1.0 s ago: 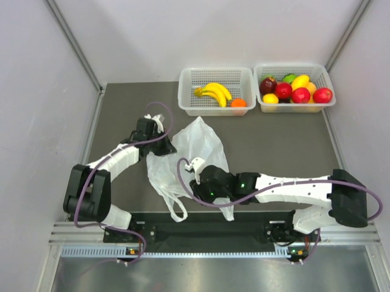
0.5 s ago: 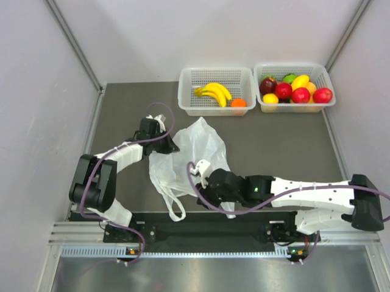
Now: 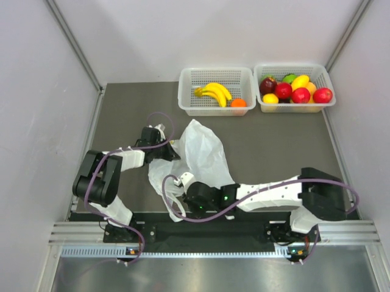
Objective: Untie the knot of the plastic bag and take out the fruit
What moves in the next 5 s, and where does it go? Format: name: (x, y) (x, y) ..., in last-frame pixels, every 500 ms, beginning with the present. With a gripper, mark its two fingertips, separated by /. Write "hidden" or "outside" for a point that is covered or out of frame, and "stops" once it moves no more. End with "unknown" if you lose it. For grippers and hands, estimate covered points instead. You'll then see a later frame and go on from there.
dark red apple: hidden hidden (186, 179) (188, 179) (189, 179) (190, 179) (207, 186) (229, 116) (235, 95) (236, 92) (237, 91)
robot's left gripper: (180, 158)/(180, 158) (181, 158)/(181, 158) (183, 160)/(183, 160) (183, 161)/(183, 161) (183, 162)/(183, 162) (184, 163)/(184, 163) (184, 160)/(184, 160) (181, 144)/(181, 144) (173, 144)/(177, 142) (167, 147)/(177, 140) (165, 144)/(179, 138)
robot's right gripper: (189, 208)/(189, 208) (194, 184)/(194, 184) (188, 169)/(205, 161) (178, 180)/(194, 167) (183, 181)/(199, 169) (187, 183)/(200, 172) (209, 201)/(215, 185) (221, 105)/(238, 100) (224, 89)/(240, 88) (225, 93)/(244, 92) (242, 83)/(266, 80)

